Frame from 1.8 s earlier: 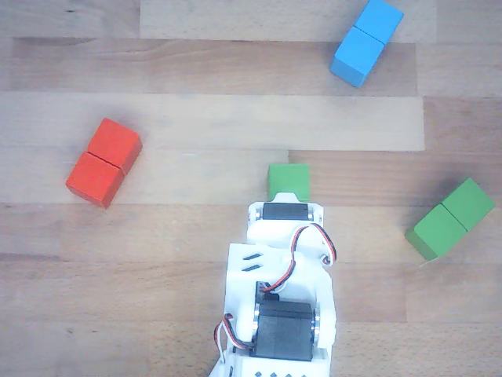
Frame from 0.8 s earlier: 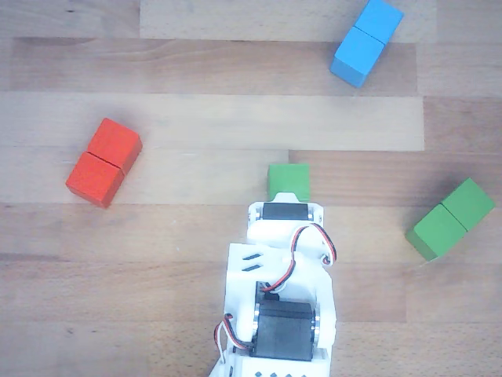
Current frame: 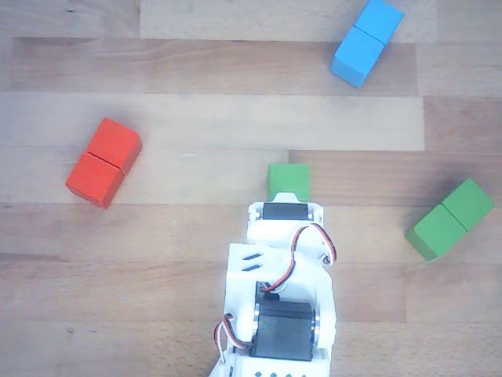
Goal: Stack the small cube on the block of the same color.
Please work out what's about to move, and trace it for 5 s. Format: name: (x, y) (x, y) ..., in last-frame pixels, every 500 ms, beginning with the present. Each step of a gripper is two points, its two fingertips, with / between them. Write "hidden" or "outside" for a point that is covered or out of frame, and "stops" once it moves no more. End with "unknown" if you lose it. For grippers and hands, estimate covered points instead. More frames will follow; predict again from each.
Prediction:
small green cube: (289, 186) (289, 186) (289, 186) (289, 186) (289, 186) (289, 186) hidden hidden hidden hidden (289, 200)
white robot gripper: (285, 195)/(285, 203) (285, 195)/(285, 203) (293, 164)/(291, 185) (300, 133)/(297, 167) (307, 102)/(303, 149) (291, 105)/(289, 166) (288, 125)/(285, 188) (285, 147)/(281, 211) (286, 159)/(281, 223) (295, 164)/(289, 226) (296, 180)/(291, 221)

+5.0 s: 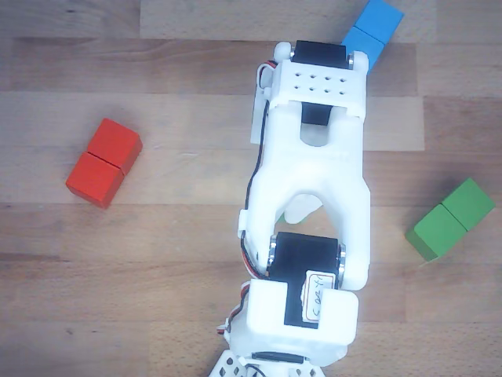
small green cube: (289, 200) hidden hidden hidden hidden hidden hidden hidden hidden hidden (471, 199)
white robot gripper: (296, 180)/(291, 221) (298, 169)/(293, 210) (317, 135)/(311, 177) (397, 149)/(378, 186) (460, 161)/(431, 194) (476, 182)/(445, 212) (483, 187)/(452, 216) (487, 184)/(453, 216) (491, 179)/(454, 215) (490, 158)/(446, 201) (408, 30)/(389, 64)

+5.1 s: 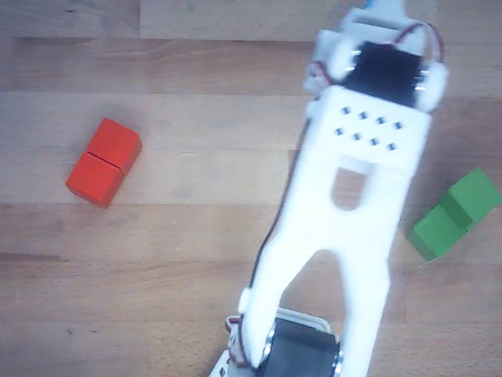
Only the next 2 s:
white robot gripper: (389, 2)/(376, 33) (278, 60)/(279, 77) (293, 174)/(292, 184) (287, 186)/(286, 195) (283, 192)/(283, 202)

